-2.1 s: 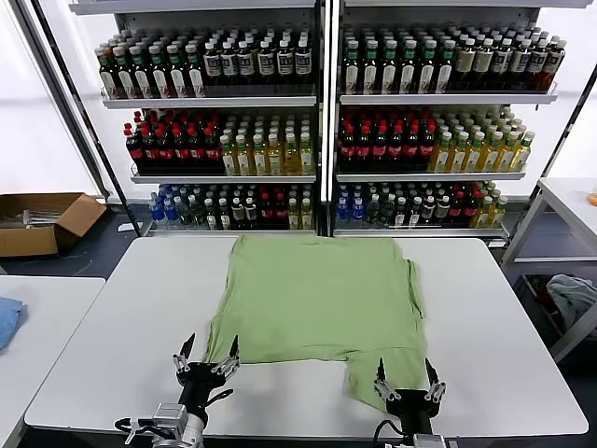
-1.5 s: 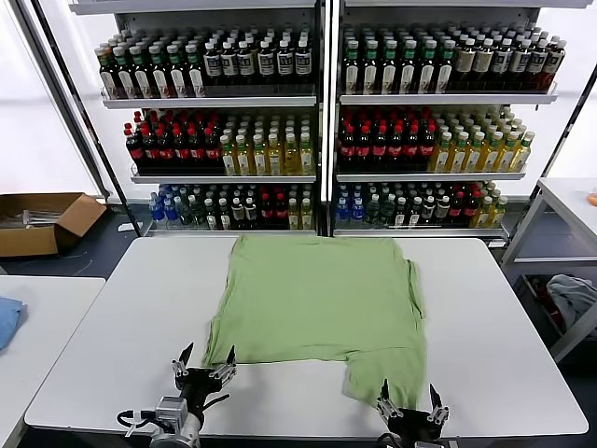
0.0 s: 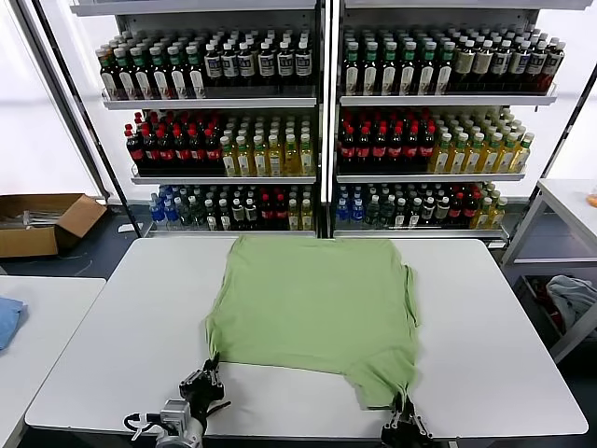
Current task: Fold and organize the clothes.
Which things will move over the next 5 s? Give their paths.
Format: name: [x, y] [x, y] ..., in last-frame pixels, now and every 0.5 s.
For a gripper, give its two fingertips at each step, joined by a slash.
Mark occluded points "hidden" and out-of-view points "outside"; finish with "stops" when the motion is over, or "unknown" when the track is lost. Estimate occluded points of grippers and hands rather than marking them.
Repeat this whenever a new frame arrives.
green polo shirt: [317, 310] [316, 309] [318, 297] [317, 284] stops
robot's left gripper: [215, 358]/[218, 358] [215, 338]/[217, 338] [217, 310]/[219, 310] [219, 289]/[221, 289] [223, 294]/[229, 294] [206, 298]/[234, 295] [194, 308]/[229, 305] [187, 310]/[222, 308] [187, 308]/[222, 307] [186, 309]/[221, 309] [201, 302]/[234, 302]
robot's right gripper: [405, 400]/[402, 400] [404, 371]/[401, 370] [401, 318]/[398, 318] [390, 280]/[387, 280] [385, 279]/[371, 278] [394, 285]/[361, 276] [423, 310]/[387, 299] [432, 321]/[395, 312] [434, 323]/[397, 315] stops

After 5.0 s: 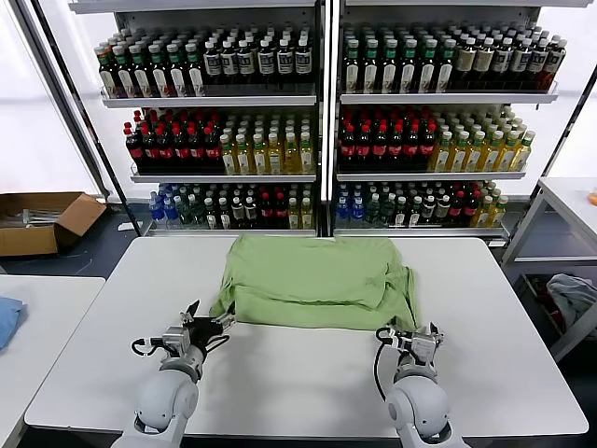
green polo shirt: [316, 283] [316, 283] [318, 285] [319, 298] [325, 331] [326, 343] stops
robot's left gripper: [201, 302]/[234, 302] [204, 307]/[229, 307] [217, 315]/[222, 315] [215, 329]/[217, 329] [218, 376]/[220, 376] [205, 388]/[221, 391] [178, 369]/[216, 373] [195, 328]/[233, 334] [207, 296]/[240, 302] [212, 280]/[242, 283] [216, 277]/[245, 280]
robot's right gripper: [430, 324]/[395, 317] [424, 325]/[398, 320] [411, 330]/[406, 329] [412, 340]/[408, 340] [429, 387]/[425, 386] [449, 389]/[421, 384] [469, 365]/[423, 358] [441, 301]/[401, 301] [418, 265]/[384, 270] [407, 253]/[376, 256] [393, 258]/[365, 260]

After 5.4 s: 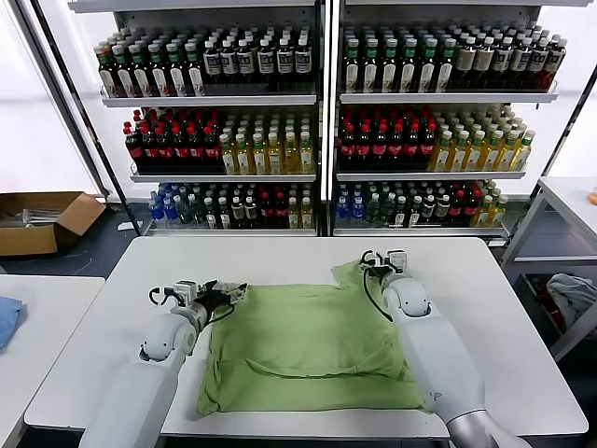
green polo shirt: [326, 343] [326, 343] [326, 343] [325, 343] [325, 343] [322, 347] [321, 357] [323, 364] [324, 367] stops
robot's left gripper: [218, 282]/[246, 284] [227, 292]/[241, 293] [235, 296]/[236, 297] [237, 291]/[239, 291] [230, 282]/[232, 282] [229, 286]/[231, 287] [235, 309]/[236, 309] [238, 330]/[240, 331] [232, 334]/[234, 335] [234, 340]/[236, 340] [222, 325]/[244, 331]
robot's right gripper: [392, 261]/[364, 262] [391, 266]/[365, 268] [386, 272]/[377, 272] [378, 263]/[376, 263] [381, 249]/[378, 249] [392, 265]/[390, 265] [416, 297]/[414, 297] [425, 334]/[422, 333] [431, 349]/[428, 348] [429, 358]/[426, 357] [447, 336]/[422, 333]

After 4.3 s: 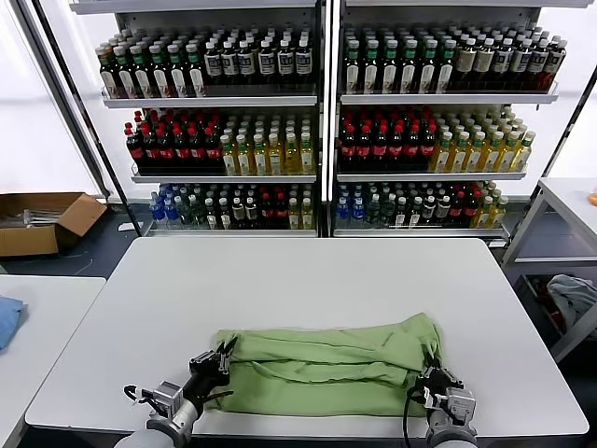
green polo shirt: [326, 370] [326, 370] [326, 370] [326, 370] [327, 370] [325, 369] [267, 362] [187, 352] [192, 352] [197, 352] [202, 353]
robot's left gripper: [233, 337]/[235, 338] [231, 330]/[243, 334] [211, 331]/[246, 338] [200, 347]/[236, 348] [206, 357]/[233, 355] [223, 360]/[229, 360] [179, 338]/[181, 338] [48, 309]/[51, 309] [124, 312]/[127, 312] [199, 321]/[202, 321] [232, 322]/[234, 322]
robot's right gripper: [430, 355]/[427, 355] [436, 351]/[421, 349] [459, 317]/[418, 310] [455, 312]/[411, 305] [455, 311]/[412, 304] [456, 308]/[412, 301] [458, 303]/[414, 296] [452, 304]/[409, 297] [460, 312]/[416, 304] [465, 323]/[421, 314] [458, 333]/[414, 323]

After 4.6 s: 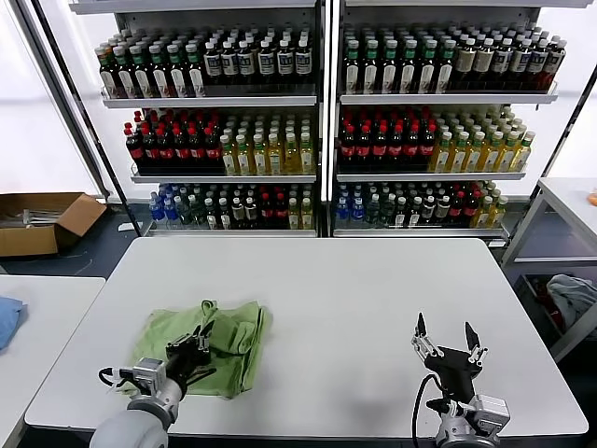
green polo shirt: [198, 352] [203, 353] [208, 354] [213, 356] [213, 356] [213, 356] [213, 356] [197, 351] [182, 346] [167, 342] [98, 318]
robot's left gripper: [208, 321]/[211, 322] [236, 322]/[238, 323] [250, 332]/[266, 334] [262, 323]/[295, 327] [189, 299]/[223, 297] [158, 324]/[192, 320] [154, 337]/[188, 334] [163, 343]/[188, 341] [173, 344]/[179, 343] [125, 325]/[128, 325] [54, 289]/[57, 289]
robot's right gripper: [464, 326]/[420, 316] [456, 334]/[412, 325] [450, 337]/[408, 328] [440, 335]/[398, 327] [436, 328]/[394, 321] stops

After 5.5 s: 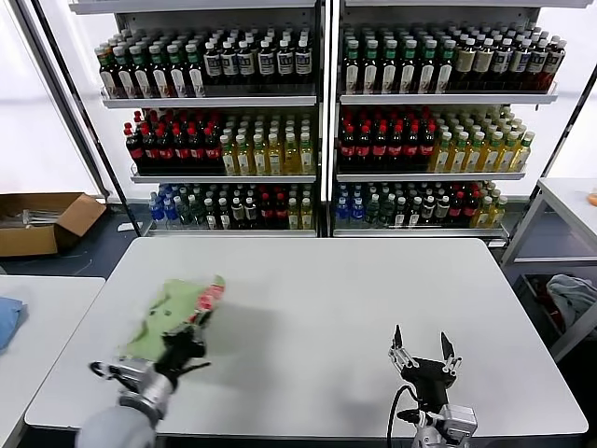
green polo shirt: [168, 323] [213, 324] [231, 325] [243, 327] [255, 329] [262, 329] [268, 329] [273, 329] [298, 328] [322, 326] [341, 325]
robot's left gripper: [202, 307]/[204, 308] [262, 313]/[265, 313] [277, 294]/[289, 295] [224, 285]/[257, 282] [176, 295]/[214, 289] [165, 303]/[205, 296] [164, 308]/[203, 301] [165, 309]/[204, 301] [173, 307]/[212, 299] [177, 311]/[216, 304] [176, 315]/[215, 308]
robot's right gripper: [441, 335]/[398, 327] [438, 339]/[395, 330] [425, 341]/[384, 332] [381, 331]/[345, 323] [337, 328]/[304, 319] [322, 335]/[293, 328] [309, 337]/[297, 335] [324, 330]/[321, 329] [392, 316]/[386, 316] [405, 291]/[377, 294] [371, 299]/[336, 300]

